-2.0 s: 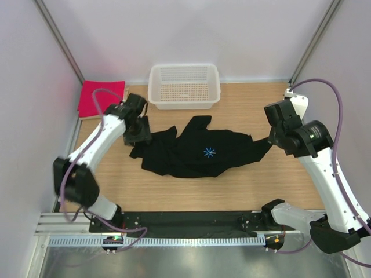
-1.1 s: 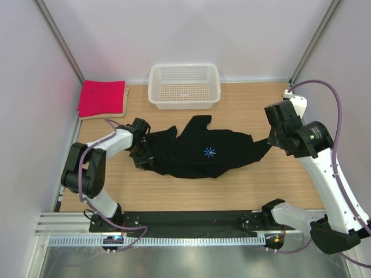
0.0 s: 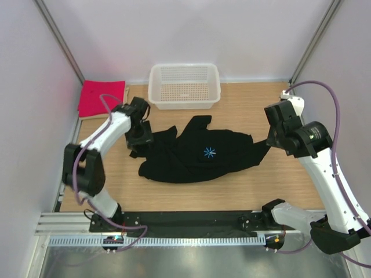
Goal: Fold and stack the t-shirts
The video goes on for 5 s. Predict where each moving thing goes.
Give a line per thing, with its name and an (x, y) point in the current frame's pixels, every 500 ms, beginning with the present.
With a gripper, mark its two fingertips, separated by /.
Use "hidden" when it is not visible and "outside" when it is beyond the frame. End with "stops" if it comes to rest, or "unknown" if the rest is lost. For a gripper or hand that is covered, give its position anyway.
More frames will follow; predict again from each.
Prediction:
black t-shirt with blue star: (197, 153) (197, 153) (207, 154) (215, 155) (215, 156) (214, 156) (214, 156) (215, 154) (213, 145) (196, 130) (180, 119)
robot's left gripper: (138, 151)/(150, 148) (136, 178)/(149, 171) (137, 169)/(151, 162) (160, 188)/(173, 187) (165, 189)/(175, 188) (168, 189)/(176, 187) (168, 191)/(176, 189) (168, 185)/(168, 185) (145, 124)/(145, 124) (102, 83)/(102, 83) (9, 72)/(9, 72)
robot's right gripper: (275, 138)/(275, 138) (273, 140)/(273, 140) (312, 112)/(312, 112) (298, 117)/(298, 117) (294, 122)/(294, 122) (292, 124)/(292, 124) (292, 127)/(292, 127) (290, 129)/(290, 129) (286, 117)/(286, 117) (316, 73)/(316, 73) outside

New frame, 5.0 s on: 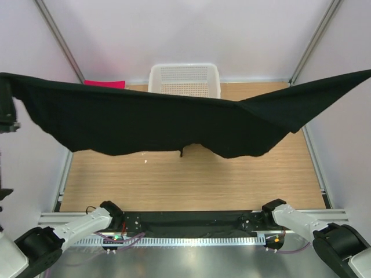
black t-shirt with blue star: (180, 117) (180, 147) (179, 148) (186, 125) (180, 133) (180, 143) (191, 136) (172, 176) (184, 177) (189, 148) (195, 119)
robot's left gripper: (9, 72)/(9, 72) outside (50, 25)/(50, 25) outside outside outside outside outside (125, 66)/(125, 66) (125, 79)/(125, 79) (88, 67)/(88, 67)
robot's right gripper: outside outside (346, 16)/(346, 16) outside outside outside outside outside (286, 56)/(286, 56) (264, 77)/(264, 77) (302, 60)/(302, 60)

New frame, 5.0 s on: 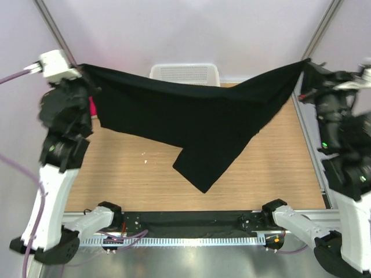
black t-shirt with blue star: (196, 116) (188, 131) (177, 180) (188, 180) (183, 172) (183, 154) (194, 84) (189, 106) (190, 175) (179, 181) (187, 164)
robot's left gripper: (83, 66)/(83, 66) outside (63, 69)/(63, 69) (133, 106)/(133, 106) (121, 99)/(121, 99) (115, 92)/(115, 92) (77, 41)/(77, 41) outside outside (110, 117)/(110, 117) (126, 110)/(126, 110)
robot's right gripper: (309, 58)/(309, 58) outside (335, 56)/(335, 56) (259, 109)/(259, 109) (255, 102)/(255, 102) (267, 76)/(267, 76) (323, 12)/(323, 12) outside outside (277, 108)/(277, 108) (274, 117)/(274, 117)

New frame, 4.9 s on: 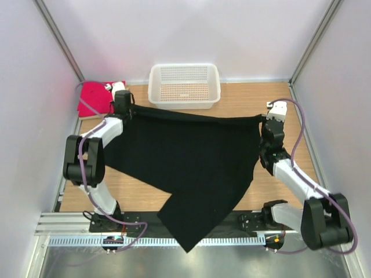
robot's left gripper: (126, 111)/(126, 111) (127, 100)/(127, 100) (125, 97)/(125, 97) (126, 99)/(126, 99) (126, 107)/(126, 107) (125, 110)/(125, 110) (123, 115)/(129, 114) (118, 109)/(129, 106) (131, 141)/(140, 140) (135, 152)/(142, 151) (139, 171)/(145, 171)
robot's right gripper: (276, 117)/(276, 117) (271, 111)/(271, 111) (258, 126)/(258, 126) (258, 139)/(258, 139) (254, 150)/(254, 150) (251, 158)/(251, 158) (243, 172)/(246, 174) (245, 136)/(261, 145) (245, 143)/(260, 151) (252, 147)/(258, 150) (259, 138)/(264, 139)

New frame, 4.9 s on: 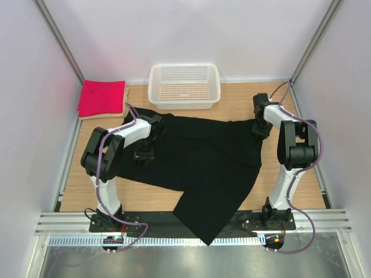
black t-shirt with blue star: (194, 163) (192, 167) (191, 167) (190, 168) (189, 170) (188, 171) (188, 171) (189, 170) (194, 166) stops
robot's left gripper: (139, 167)/(145, 167) (137, 169)/(147, 168) (130, 147)/(137, 145) (132, 150)/(137, 148) (130, 150)/(137, 147) (125, 141)/(132, 138) (129, 127)/(136, 123) (123, 132)/(130, 127) (124, 131)/(130, 127) (124, 146)/(128, 143) (117, 159)/(121, 156)
robot's right gripper: (259, 137)/(264, 139) (251, 135)/(265, 138) (208, 149)/(210, 149) (196, 181)/(205, 176) (194, 200)/(204, 193) (223, 137)/(239, 139) (249, 128)/(260, 133) (247, 128)/(251, 129) (253, 116)/(261, 120) (250, 113)/(263, 116) (231, 124)/(245, 125)

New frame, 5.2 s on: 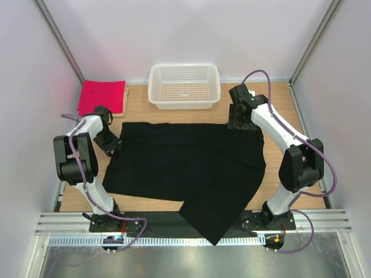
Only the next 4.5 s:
robot's left gripper: (116, 158)/(121, 154) (119, 135)/(122, 132) (118, 138)/(124, 134) (120, 136)/(124, 134) (121, 139)/(125, 137) (123, 138)/(125, 137) (125, 134)/(125, 134) stops
robot's right gripper: (233, 130)/(248, 130) (235, 132)/(249, 133) (237, 133)/(251, 134) (236, 135)/(251, 136) (236, 136)/(251, 137) (237, 136)/(251, 137) (248, 146)/(257, 148) (253, 164)/(261, 169) (254, 161)/(261, 167) (257, 162)/(262, 166)

